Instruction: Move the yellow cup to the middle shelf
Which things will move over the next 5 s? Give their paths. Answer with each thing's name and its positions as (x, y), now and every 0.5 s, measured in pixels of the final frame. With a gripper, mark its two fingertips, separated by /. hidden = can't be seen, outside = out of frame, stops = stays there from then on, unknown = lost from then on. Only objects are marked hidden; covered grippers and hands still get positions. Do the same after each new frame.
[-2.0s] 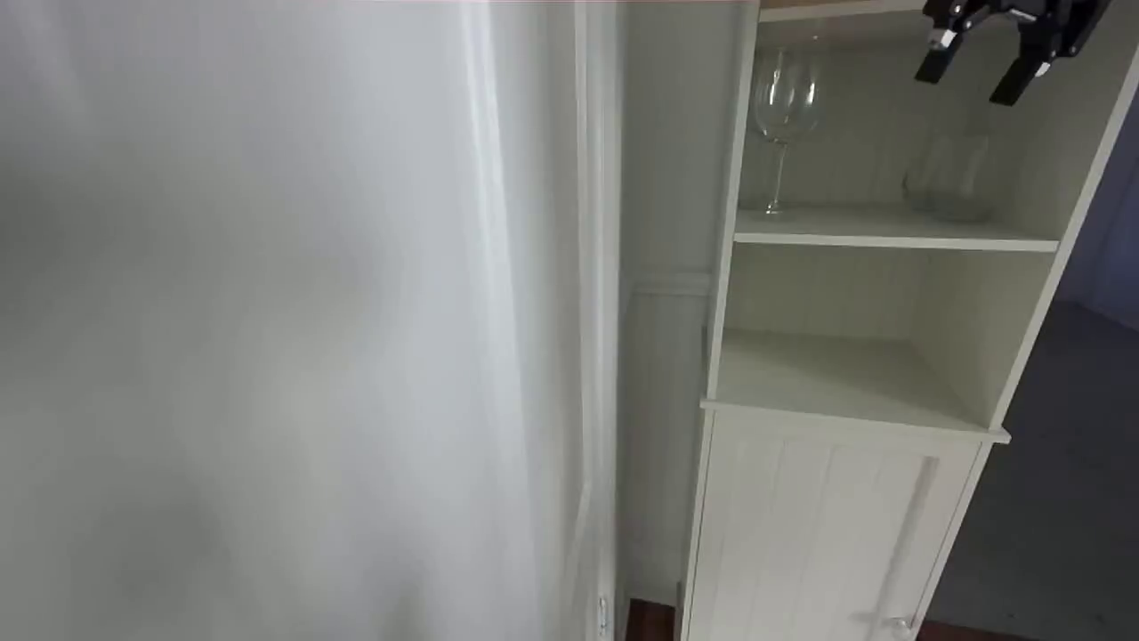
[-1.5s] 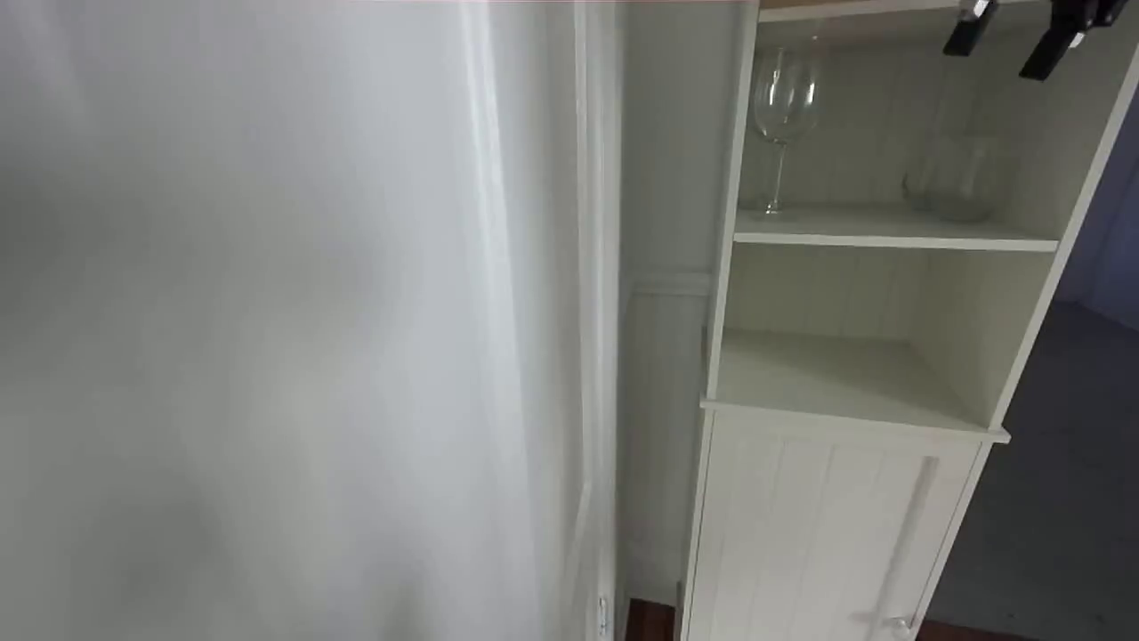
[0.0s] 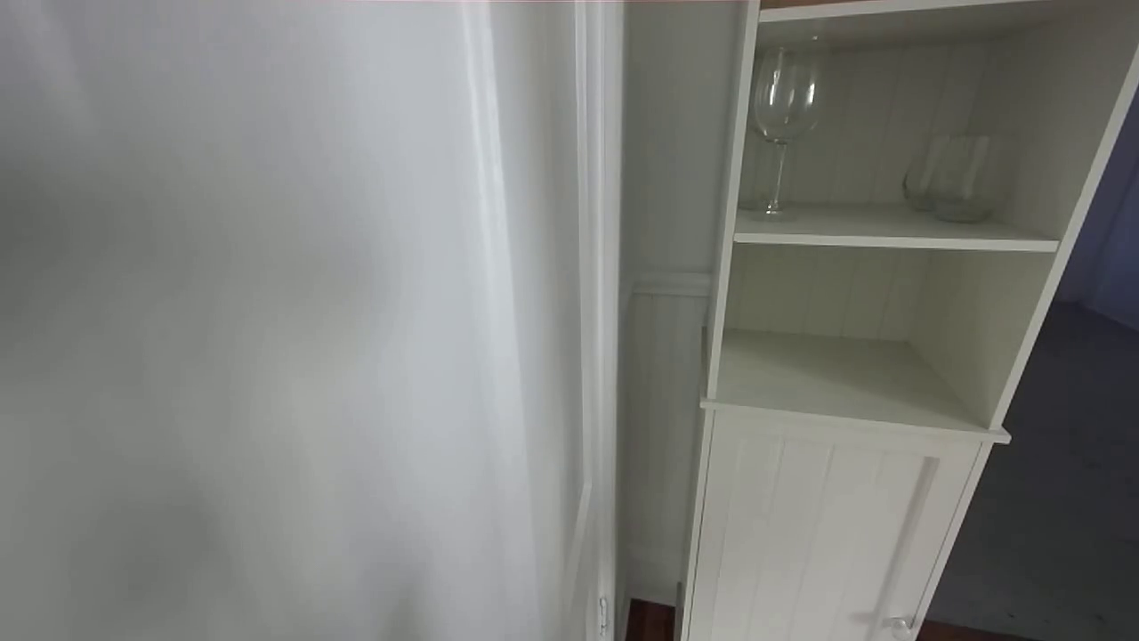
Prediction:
gripper: outside outside outside outside outside outside outside outside outside outside (1055, 7)/(1050, 6)

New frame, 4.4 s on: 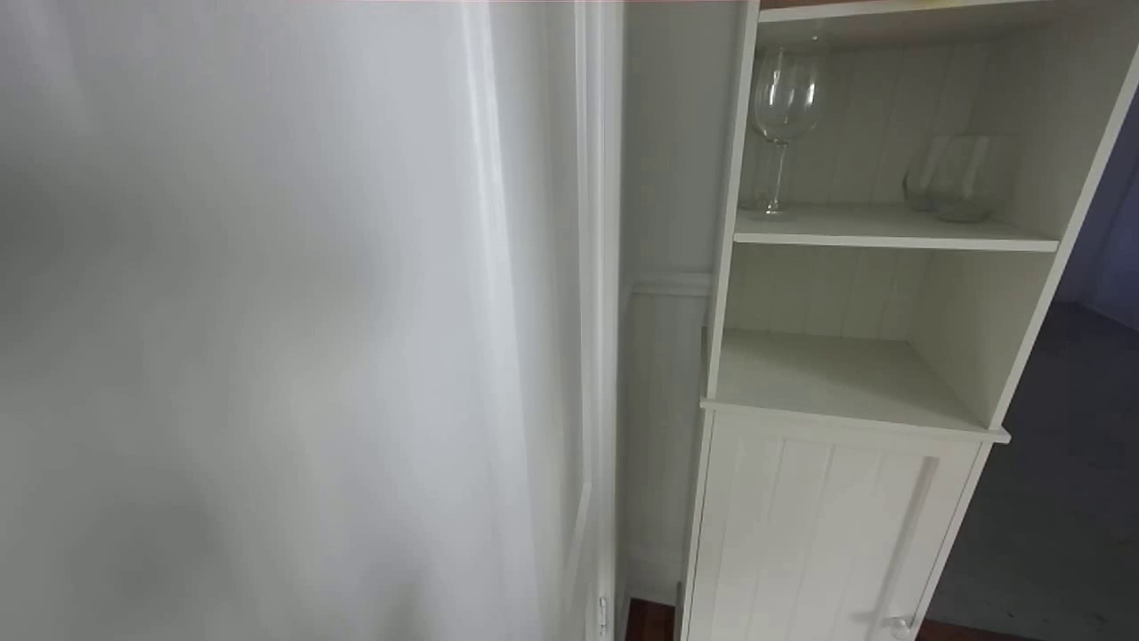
yellow cup: hidden hidden (965, 109) (926, 160) (923, 179) (927, 183) (925, 189) stops
gripper: outside outside (1011, 99)/(1006, 98) (958, 172)/(954, 170) (953, 196)/(949, 194) (958, 198)/(954, 195) (952, 208)/(949, 205) (951, 215)/(937, 203) (967, 231)/(923, 193) (977, 224)/(918, 175) (1002, 200)/(935, 151)

